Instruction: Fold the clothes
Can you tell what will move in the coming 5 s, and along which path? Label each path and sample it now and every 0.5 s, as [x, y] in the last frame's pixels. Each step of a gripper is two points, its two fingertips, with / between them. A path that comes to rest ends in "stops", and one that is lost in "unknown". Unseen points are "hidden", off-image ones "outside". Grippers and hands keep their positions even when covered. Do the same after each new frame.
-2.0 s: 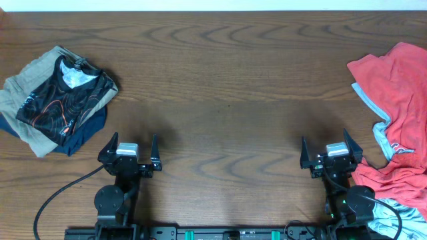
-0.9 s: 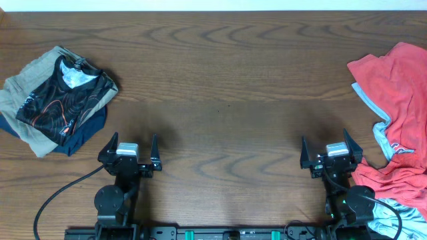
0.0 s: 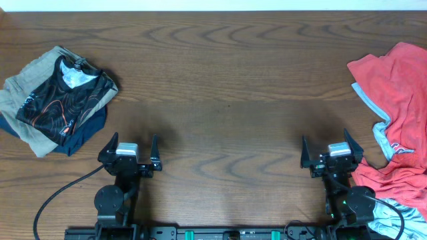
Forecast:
red t-shirt: [402, 123] [402, 123] [402, 123] [402, 123] [402, 123] [400, 116] [399, 100] [362, 115] [340, 124] [323, 131] [321, 131]
light blue t-shirt: [396, 173] [396, 173] [396, 173] [396, 173] [396, 173] [396, 173] [394, 172] [383, 179] [376, 183] stops
robot's left gripper: [119, 134]/[155, 136] [124, 143]/[157, 142] [122, 145]/[157, 142] [127, 153]/[160, 149] [127, 153]/[160, 149] [127, 153]/[160, 149] [127, 153]/[160, 149] [127, 153]/[160, 149] [130, 149]/[162, 144] [140, 144]/[170, 135] [176, 140]/[205, 137]
robot's right gripper: [304, 136]/[341, 130] [304, 141]/[340, 136] [303, 138]/[339, 137] [330, 146]/[363, 163] [347, 166]/[369, 186] [361, 161]/[361, 161] [404, 86]/[404, 86] [314, 78]/[315, 77] [270, 104]/[271, 102] [280, 103]/[312, 98] [318, 103]/[355, 110]

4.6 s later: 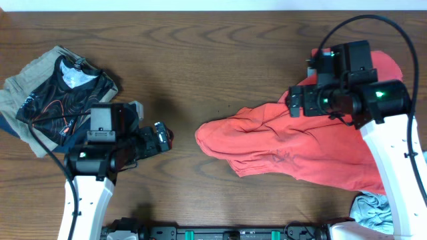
red t-shirt: [319, 132] [321, 131] [323, 131] [276, 105] [241, 94] [230, 102] [218, 109] [213, 111] [213, 107] stops
light blue t-shirt: [375, 183] [375, 183] [375, 183] [347, 178] [327, 174] [321, 172] [315, 171] [308, 170] [294, 170] [297, 168] [298, 168]
robot's left gripper: [144, 144]/[173, 135] [185, 140]/[212, 137] [220, 138]/[226, 137] [189, 73]/[190, 72] [125, 102]/[152, 85] [180, 149]/[209, 138] [217, 170]/[246, 166] [224, 171]/[225, 171] [181, 152]/[181, 152] [166, 150]/[167, 149] [165, 164]/[188, 153]
robot's right gripper: [288, 101]/[323, 99] [324, 105]/[362, 113] [331, 107]/[368, 117] [346, 115]/[363, 120] [328, 119]/[353, 125] [313, 126]/[341, 133] [305, 142]/[331, 149] [311, 152]/[317, 154] [332, 152]/[332, 152] [320, 115]/[345, 126] [276, 137]/[302, 135]

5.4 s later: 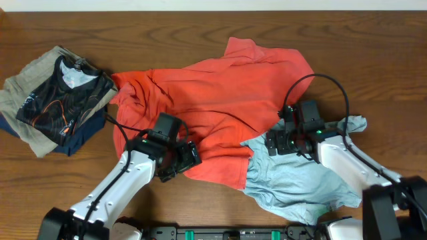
red t-shirt: [209, 108] [210, 110] [215, 115] [227, 125] stops
light blue t-shirt: [299, 168] [298, 168] [321, 162] [380, 147] [380, 147] [379, 148] [381, 149] [392, 152] [398, 154] [397, 156] [399, 158]
robot's left gripper: [178, 170]/[201, 159] [195, 164]/[196, 163] [179, 165]/[180, 164] [176, 164]/[177, 164] [176, 164]/[177, 164] [176, 165]/[177, 164] [176, 164]/[177, 164] [175, 158]/[176, 158] [167, 158]/[167, 157] [166, 164]/[167, 164] [166, 165]/[167, 164]
robot's right gripper: [266, 143]/[293, 139] [279, 133]/[279, 133] [381, 117]/[381, 117] outside [369, 114]/[383, 125] [346, 143]/[359, 154] [359, 136]/[360, 137] [417, 149]/[419, 153] [424, 127]/outside [359, 126]/[367, 137] [354, 129]/[364, 139]

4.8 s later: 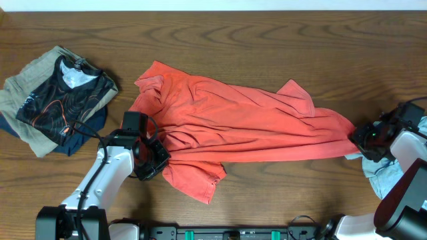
red t-shirt: [225, 127] [225, 127] [225, 127] [225, 127] [225, 127] [225, 127] [225, 127] [225, 129] [225, 131] [244, 126] [263, 121]
light blue t-shirt: [398, 156] [400, 161] [402, 167] stops
robot's left gripper: [166, 165]/[167, 164] [166, 165]/[167, 164] [166, 165]/[167, 164] [166, 165]/[167, 164] [166, 165]/[167, 165] [166, 166]/[166, 166] [166, 166]/[166, 166] [160, 174]/[171, 165] [170, 174]/[171, 174] [161, 122]/[162, 122] [138, 96]/[139, 96]
robot's right gripper: [350, 135]/[359, 145] [367, 128]/[371, 132] [391, 142]/[396, 147] [397, 130]/[406, 145] [356, 135]/[367, 150] [355, 141]/[360, 147] [351, 150]/[351, 150] [355, 154]/[355, 154] [361, 150]/[361, 150] [389, 116]/[389, 116] outside

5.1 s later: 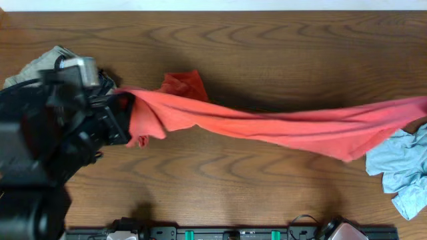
red t-shirt: [267, 120] [257, 123] [267, 79] [223, 5] [257, 74] [266, 102] [267, 105] [264, 103] [254, 94] [254, 90] [254, 88]
robot's left gripper: [130, 93]/[131, 93] [127, 73]/[128, 73] outside outside [168, 115]/[169, 115] [171, 166]/[180, 162] [154, 126]/[168, 121] [165, 119]/[166, 119] [135, 91]/[140, 86] [153, 138]/[168, 128] [162, 153]/[174, 147]
robot's right gripper: outside outside outside outside [417, 108]/[417, 108] [403, 139]/[403, 139] [399, 136]/[399, 136] [398, 135]/[398, 135] [390, 125]/[390, 125] [377, 116]/[377, 116] [378, 118]/[378, 118]

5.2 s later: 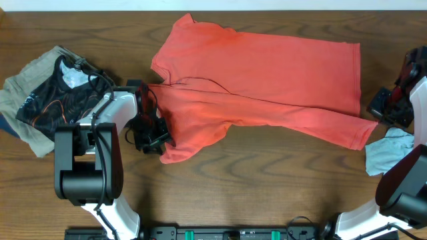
red t-shirt: [254, 88] [254, 88] [255, 91] [256, 89] [257, 86] [258, 81] [257, 80] [257, 80] [257, 80] [255, 93] [254, 109]
robot's left gripper: [163, 151]/[175, 145] [173, 148]/[174, 148] [165, 141]/[165, 141] [147, 149]/[148, 149] [138, 115]/[139, 114] [146, 79]/[147, 79] [153, 92]/[164, 83] [140, 114]/[156, 104] [140, 113]/[157, 104] [152, 123]/[153, 123] [142, 159]/[143, 158]
robot's right gripper: [379, 120]/[379, 120] [380, 120]/[380, 120] [391, 133]/[391, 133] [402, 138]/[402, 138] [410, 116]/[410, 116] [390, 91]/[390, 91] [375, 80]/[386, 87] [366, 110]/[379, 118] [360, 122]/[366, 126] [362, 126]/[362, 126] [365, 159]/[365, 159]

